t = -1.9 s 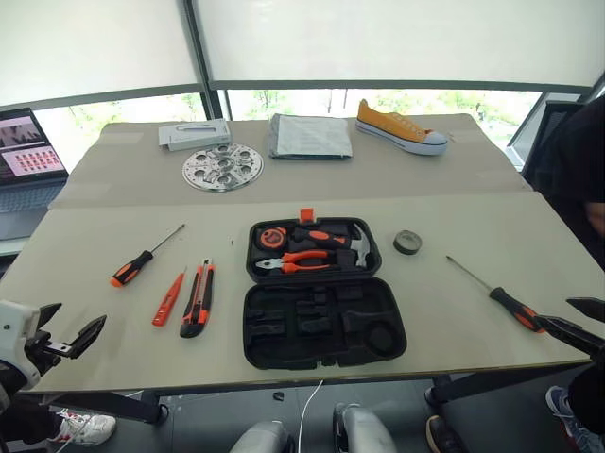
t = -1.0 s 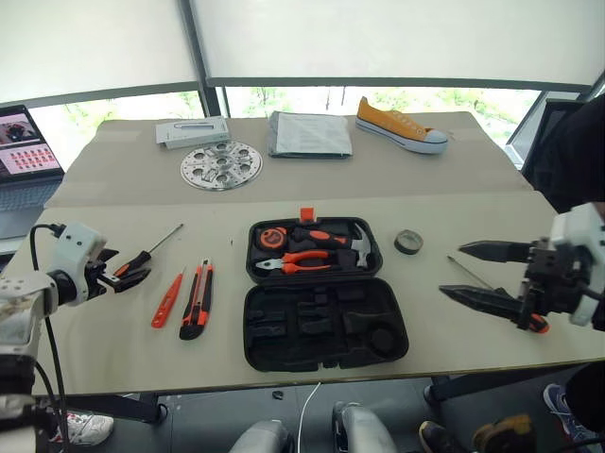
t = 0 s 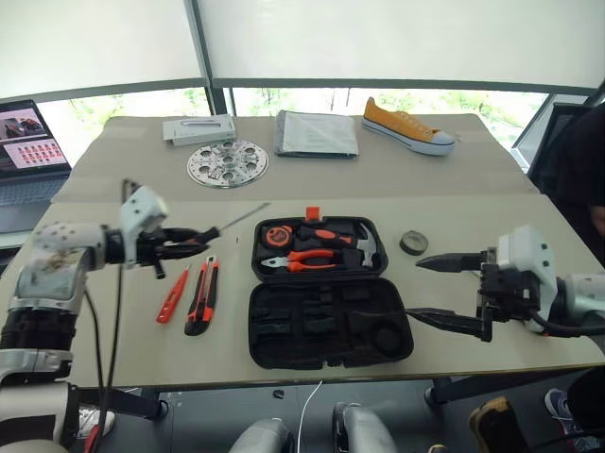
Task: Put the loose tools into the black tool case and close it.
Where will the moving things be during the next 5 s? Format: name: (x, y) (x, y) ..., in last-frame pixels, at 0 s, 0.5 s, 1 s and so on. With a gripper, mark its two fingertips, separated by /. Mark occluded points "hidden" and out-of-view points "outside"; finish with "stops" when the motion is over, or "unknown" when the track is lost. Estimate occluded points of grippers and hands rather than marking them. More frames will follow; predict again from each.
orange and black screwdriver: (214, 232) (296, 284) (311, 294) (307, 288) (306, 287) (310, 289) (305, 289) stops
black and orange screwdriver: (503, 298) (503, 298) (503, 298) (503, 298) (503, 298) (503, 298) (503, 298) (503, 298) (503, 296) (489, 252) (340, 287)
left gripper: (203, 233)/(210, 246) (282, 281)/(277, 293) (293, 291)/(290, 303) (305, 285)/(300, 302) (308, 281)/(304, 288) (315, 285)/(311, 291) (299, 250)/(294, 287) (297, 259)/(286, 306) (293, 265)/(285, 313) (275, 275)/(268, 322) (253, 276)/(245, 323)
right gripper: (415, 263)/(404, 310) (411, 274)/(401, 320) (409, 277)/(395, 323) (407, 276)/(392, 321) (406, 276)/(391, 320) (409, 278)/(394, 322) (522, 295)/(491, 323) (534, 301)/(501, 320) (519, 306)/(494, 314) (509, 264)/(491, 273) (354, 277)/(355, 296)

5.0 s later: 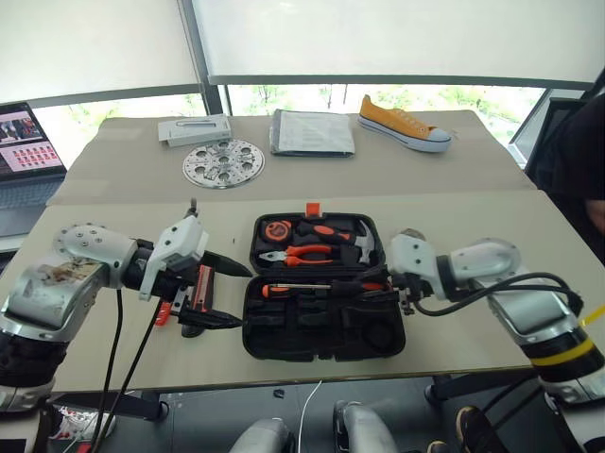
black and orange screwdriver: (340, 287) (339, 292) (337, 298) stops
orange voltage tester pen: (168, 299) (168, 299) (168, 299) (168, 299) (168, 299) (168, 299) (168, 299) (161, 294) (221, 261) (277, 307) (283, 310)
left gripper: (253, 276)/(245, 323) (255, 273)/(249, 321) (257, 271)/(253, 320) (259, 269)/(255, 318) (225, 269)/(234, 309) (100, 318)/(138, 335) (159, 297)/(175, 294) (163, 294)/(167, 299) (220, 253)/(225, 264) (273, 302)/(273, 312) (281, 304)/(279, 315)
right gripper: (354, 277)/(355, 296) (345, 276)/(346, 294) (336, 275)/(337, 292) (333, 290)/(332, 299) (330, 256)/(327, 274) (347, 249)/(344, 297) (344, 256)/(341, 307) (353, 254)/(348, 306) (366, 288)/(363, 344) (365, 298)/(360, 354) (366, 297)/(359, 352)

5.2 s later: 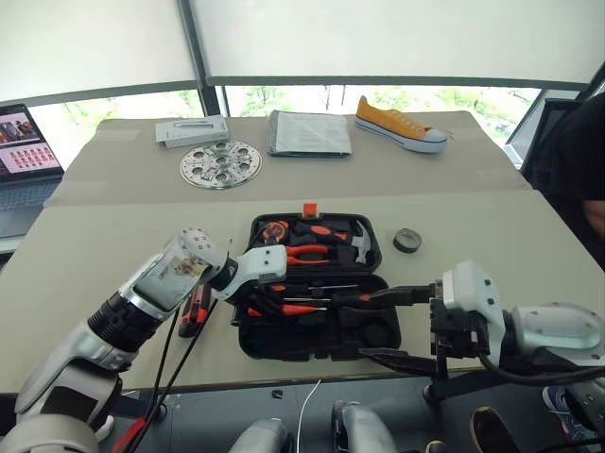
orange and black utility knife: (199, 299) (199, 299) (199, 299) (199, 299) (199, 299) (199, 299) (199, 299) (201, 292) (213, 252) (285, 305) (300, 335)
left gripper: (285, 305)/(282, 316) (288, 294)/(283, 317) (290, 292)/(288, 301) (292, 301)/(289, 306) (292, 303)/(289, 309) (177, 271)/(206, 293) (158, 294)/(199, 304) (186, 298)/(209, 301) (200, 256)/(216, 268) (266, 295)/(264, 320) (281, 322)/(278, 348)
right gripper: (367, 296)/(358, 351) (366, 296)/(358, 349) (366, 294)/(356, 347) (366, 293)/(357, 345) (366, 293)/(357, 344) (354, 264)/(349, 314) (342, 273)/(342, 323) (338, 276)/(337, 328) (350, 285)/(347, 338) (358, 304)/(355, 360) (361, 306)/(355, 362)

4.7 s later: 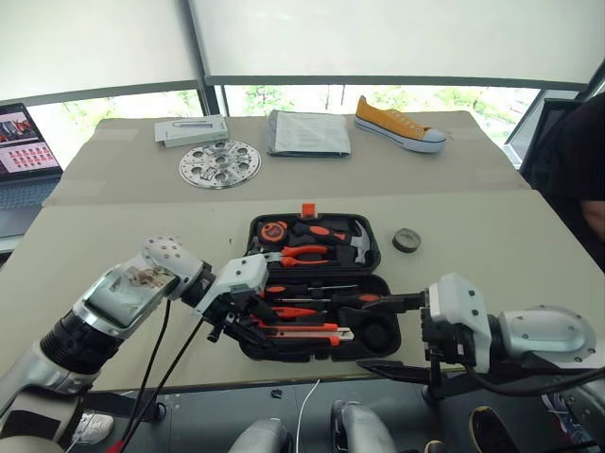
roll of black tape: (408, 242) (408, 242) (408, 242) (408, 242) (408, 242) (408, 242) (408, 242) (408, 242) (405, 240) (400, 243) (383, 294)
left gripper: (279, 320)/(274, 345) (283, 323)/(280, 349) (290, 317)/(288, 353) (290, 321)/(286, 343) (287, 334)/(283, 340) (268, 310)/(266, 340) (230, 247)/(235, 289) (251, 236)/(256, 281) (266, 244)/(267, 293) (273, 264)/(271, 314) (278, 277)/(271, 330)
right gripper: (361, 307)/(355, 362) (361, 306)/(354, 361) (360, 306)/(354, 361) (360, 305)/(354, 360) (360, 302)/(353, 356) (376, 301)/(366, 351) (460, 268)/(440, 302) (423, 245)/(403, 274) (401, 236)/(386, 257) (394, 242)/(384, 255) (378, 296)/(369, 309)

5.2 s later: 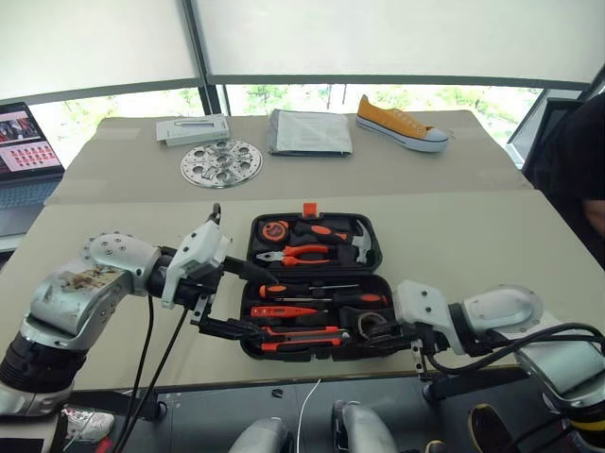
orange and black screwdriver: (303, 289) (303, 289) (303, 289) (302, 293) (300, 306) (300, 307) (300, 307) (300, 299) (302, 258) hidden hidden
black and orange screwdriver: (338, 301) (338, 301) (338, 301) (340, 305) (340, 315) (338, 319) (338, 319) (338, 310) (337, 265) hidden hidden
orange voltage tester pen: (286, 312) (286, 312) (286, 312) (285, 317) (282, 328) (282, 332) (282, 332) (283, 323) (288, 278) (285, 265) hidden
orange and black utility knife: (300, 339) (300, 339) (300, 339) (302, 344) (299, 354) (298, 360) (298, 360) (299, 350) (303, 299) (296, 277) hidden
roll of black tape: (373, 327) (379, 336) (379, 336) (381, 339) (386, 347) (380, 355) (380, 355) (379, 344) (374, 291) (371, 276) hidden
black tool case: (320, 289) (320, 289) (320, 289) (320, 293) (319, 305) (318, 308) (318, 308) (318, 296) (318, 239) (318, 261) (323, 277)
left gripper: (279, 281)/(270, 335) (281, 279)/(274, 329) (220, 285)/(224, 296) (246, 305)/(245, 313) (237, 314)/(239, 324) (223, 266)/(235, 278) (260, 259)/(259, 265) (250, 245)/(250, 252) (245, 206)/(246, 214) (241, 240)/(247, 252) (199, 242)/(210, 260)
right gripper: (369, 330)/(359, 344) (372, 336)/(372, 377) (419, 272)/(418, 276) (391, 293)/(392, 299) (406, 307)/(404, 317) (413, 257)/(402, 270) (372, 251)/(371, 258) (375, 240)/(376, 246) (380, 197)/(381, 205) (394, 244)/(380, 259) (414, 333)/(411, 357)

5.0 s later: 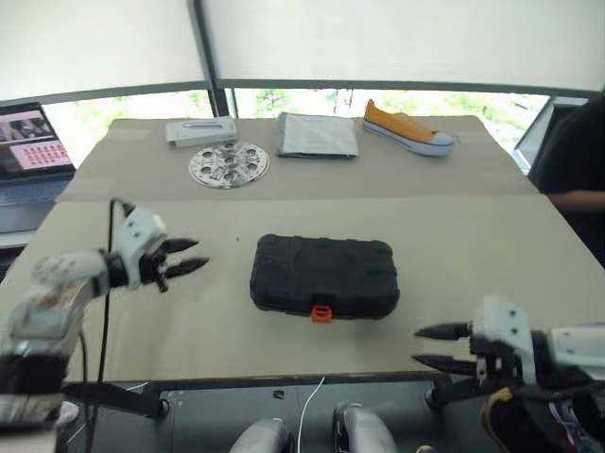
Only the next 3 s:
black tool case: (323, 277) (323, 277) (330, 277) (325, 277) (323, 278) (323, 278) (310, 277)
left gripper: (199, 242)/(210, 260) (273, 229)/(274, 233) (279, 249)/(279, 253) (323, 273)/(319, 279) (326, 276)/(321, 282) (330, 270)/(325, 277) (213, 285)/(213, 317)
right gripper: (414, 333)/(411, 357) (372, 326)/(372, 329) (381, 295)/(381, 299) (374, 321)/(374, 326) (357, 306)/(357, 311) (346, 283)/(346, 289) (446, 276)/(440, 316)

